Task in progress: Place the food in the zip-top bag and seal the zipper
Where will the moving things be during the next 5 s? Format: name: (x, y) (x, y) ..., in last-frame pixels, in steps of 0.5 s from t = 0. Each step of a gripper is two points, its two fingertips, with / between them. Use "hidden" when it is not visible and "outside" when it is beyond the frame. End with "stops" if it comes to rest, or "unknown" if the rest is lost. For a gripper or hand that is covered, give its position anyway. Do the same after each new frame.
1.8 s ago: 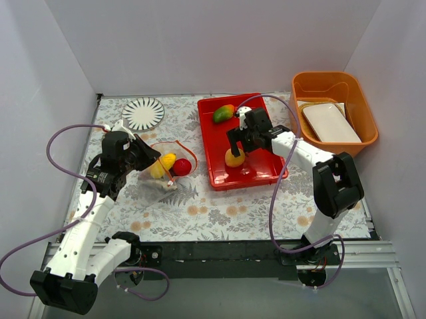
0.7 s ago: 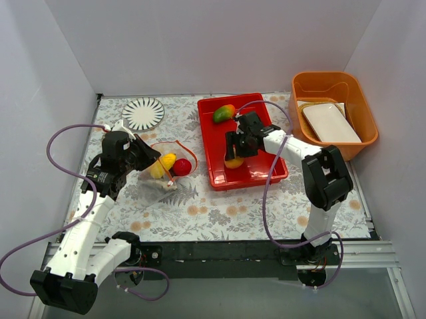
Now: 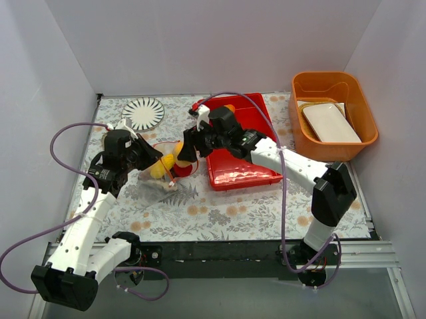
orange fruit: (183, 154) (171, 168) (164, 165) (160, 164) (159, 163) (159, 163) (160, 161) (148, 156) (145, 159) (153, 165) (158, 168)
clear zip-top bag: (166, 170) (164, 171) (161, 170) (160, 168) (163, 165) (165, 162) (166, 156) (158, 154) (154, 159) (159, 166) (162, 169)
long yellow toy food: (162, 166) (158, 166) (154, 167) (149, 171) (152, 171) (154, 170) (159, 162) (142, 162) (134, 172) (143, 181) (147, 185)
red round fruit: (182, 168) (180, 173) (178, 170) (177, 164) (178, 163) (178, 161) (180, 159) (166, 164) (161, 168) (168, 174) (172, 177)
grey toy fish: (162, 185) (156, 185) (155, 185) (157, 186) (162, 183) (165, 181) (174, 174) (160, 175) (152, 181) (162, 188) (168, 191)
robot's left gripper: (160, 154)/(162, 153) (158, 154)/(159, 154) (155, 150)/(156, 149) (152, 151)/(153, 150) (150, 149)/(151, 148) (150, 149)/(151, 148) (149, 151)/(150, 150) (143, 146)/(144, 145) (144, 148)/(145, 147) (147, 152)/(148, 151) (158, 156)/(159, 155)
robot's right gripper: (180, 156)/(191, 148) (166, 169)/(175, 161) (156, 159)/(166, 151) (156, 167)/(167, 156) (174, 147)/(189, 135) (188, 160)/(197, 155) (180, 148)/(180, 148) (173, 146)/(173, 146) (174, 151)/(174, 151) (178, 157)/(182, 154) (204, 133)/(220, 128)

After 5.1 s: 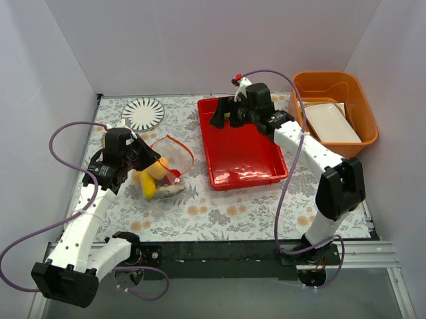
green and orange mango: (224, 113) (224, 113) (224, 113) (224, 115) (227, 122) (231, 138) (236, 154) (236, 155) (238, 155) (237, 154) (228, 151)
robot's right gripper: (210, 122)/(227, 119) (224, 119)/(241, 122) (221, 106)/(237, 111) (221, 107)/(237, 113) (221, 114)/(233, 118) (225, 133)/(238, 133) (225, 148)/(240, 146) (231, 149)/(249, 147) (232, 154)/(247, 153) (234, 158)/(246, 157) (230, 154)/(239, 153)

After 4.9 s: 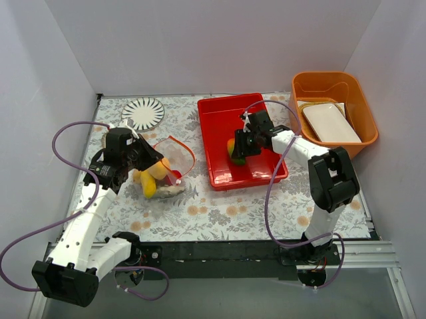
orange fruit: (158, 168) (160, 167) (158, 169) (158, 169) (160, 168) (162, 168) (165, 168) (168, 167) (175, 165) (183, 161) (187, 159)
green and orange mango: (236, 152) (196, 149) (181, 158) (176, 163) (178, 159) (181, 161) (184, 166) (189, 170) (195, 171) (200, 173) (202, 175)
clear zip-top bag: (163, 169) (164, 169) (163, 170) (163, 170) (166, 168) (168, 169) (170, 170) (174, 168) (181, 166) (189, 165) (193, 165)
long yellow toy food: (148, 184) (148, 183) (147, 184) (148, 184) (150, 182) (151, 182) (155, 182) (162, 182) (167, 180) (171, 174) (173, 170)
red round fruit: (172, 177) (173, 177) (172, 178) (172, 178) (172, 176) (174, 178) (176, 179) (180, 177) (185, 175) (190, 174) (192, 173)
grey toy fish: (168, 191) (169, 190) (168, 191) (168, 190) (170, 189) (172, 191) (175, 192) (181, 191) (186, 190) (189, 188) (191, 186)
small yellow-brown toy food: (140, 176) (140, 175) (139, 175) (140, 175) (143, 174) (144, 173) (148, 172) (153, 171) (158, 169) (166, 163) (170, 159)
robot's left gripper: (161, 156)/(162, 155) (163, 155)/(164, 154) (165, 156)/(166, 155) (163, 155)/(164, 154) (161, 154)/(162, 153) (161, 154)/(162, 154) (177, 162)/(178, 161) (193, 164)/(195, 163) (185, 165)/(197, 158) (182, 190)/(191, 181) (201, 204)/(209, 194)
robot's right gripper: (233, 156)/(242, 155) (197, 155)/(204, 151) (179, 167)/(185, 163) (174, 170)/(185, 162) (188, 151)/(200, 144) (193, 157)/(196, 155) (193, 158)/(193, 158) (189, 155)/(189, 155) (197, 154)/(197, 154) (217, 160)/(217, 160) (220, 161)/(220, 161)

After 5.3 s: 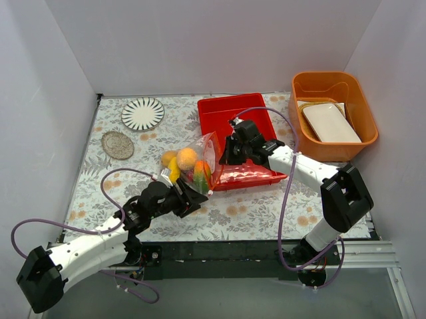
robot's left gripper: (200, 205)/(207, 197) (201, 196)/(206, 189) (204, 199)/(209, 193) (203, 197)/(208, 192) (205, 193)/(206, 192) (207, 189)/(208, 188) stops
robot's right gripper: (221, 162)/(221, 162) (221, 161)/(221, 161) (221, 161)/(221, 161) (220, 162)/(220, 162) (219, 162)/(219, 162) (224, 159)/(230, 158) (213, 184)/(219, 184) (211, 189)/(217, 190) (209, 189)/(214, 190) (211, 189)/(211, 189) (212, 187)/(212, 187)

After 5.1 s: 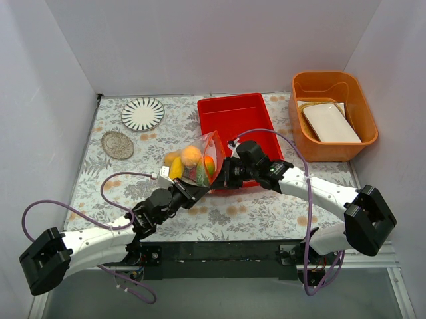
grey toy fish: (192, 181) (192, 181) (192, 181) (192, 181) (192, 181) (192, 181) (192, 181) (194, 181) (198, 181) (201, 181) hidden
robot's left gripper: (208, 189)/(209, 188) (209, 190)/(211, 189) (210, 190)/(211, 190) (208, 191)/(210, 188) (210, 190)/(211, 188) (210, 188)/(210, 187) (211, 187)/(212, 187) (215, 188)/(215, 188) (217, 187)/(217, 186) (223, 194)/(224, 193) (219, 189)/(225, 181)
robot's right gripper: (212, 186)/(212, 186) (211, 184)/(211, 184) (212, 184)/(212, 184) (213, 184)/(213, 184) (213, 185)/(213, 185) (213, 186)/(213, 186) (214, 186)/(214, 186) (217, 181)/(217, 181) (219, 177)/(219, 177) (229, 161)/(229, 161) (228, 168)/(228, 168)

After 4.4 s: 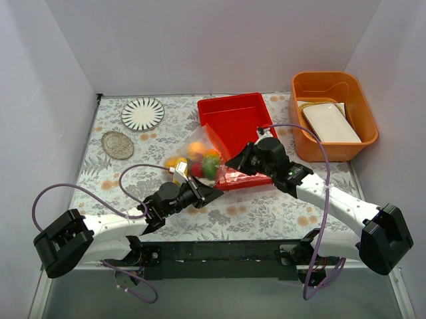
orange fruit: (196, 151) (198, 153) (201, 155) (200, 157) (200, 157) (200, 158) (201, 159) (202, 162) (204, 166) (198, 160) (197, 155)
green and orange mango: (211, 164) (211, 167) (212, 169) (213, 172) (214, 172) (215, 172) (216, 171) (216, 177) (216, 186) (211, 177) (206, 174)
clear zip-top bag: (198, 158) (199, 160) (201, 162) (202, 164) (202, 165) (203, 166) (203, 167) (204, 172) (205, 179) (198, 171) (195, 168)
long yellow toy food: (180, 171) (182, 172) (184, 173) (185, 174) (186, 175) (186, 176) (187, 177) (187, 180) (188, 184) (181, 181) (176, 172)
red round fruit: (198, 169) (199, 171) (201, 173) (201, 174) (202, 175) (202, 175) hidden hidden (204, 183) (201, 179) (196, 173)
grey toy fish: (201, 181) hidden hidden hidden hidden hidden hidden hidden (208, 204) (201, 194) (193, 188)
small yellow-brown toy food: (173, 164) (174, 165) (176, 165) (177, 165) (177, 166) (178, 168) (177, 174) (177, 174) (178, 174) (172, 172) (169, 162)
robot's left gripper: (222, 192)/(223, 191) (220, 191)/(226, 183) (219, 188)/(225, 179) (222, 189)/(223, 188) (225, 188)/(226, 187) (227, 190)/(228, 189) (231, 189)/(232, 189) (220, 194)/(227, 187) (205, 208)/(212, 201) (199, 218)/(209, 211) (189, 205)/(198, 196)
robot's right gripper: (228, 163)/(228, 163) (228, 165)/(228, 165) (228, 183)/(228, 183) (229, 188)/(229, 188) (230, 186)/(230, 186) (232, 181)/(232, 181) (232, 177)/(232, 177) (237, 186)/(237, 186) (239, 205)/(239, 205) (224, 185)/(224, 185) (220, 183)/(220, 183)

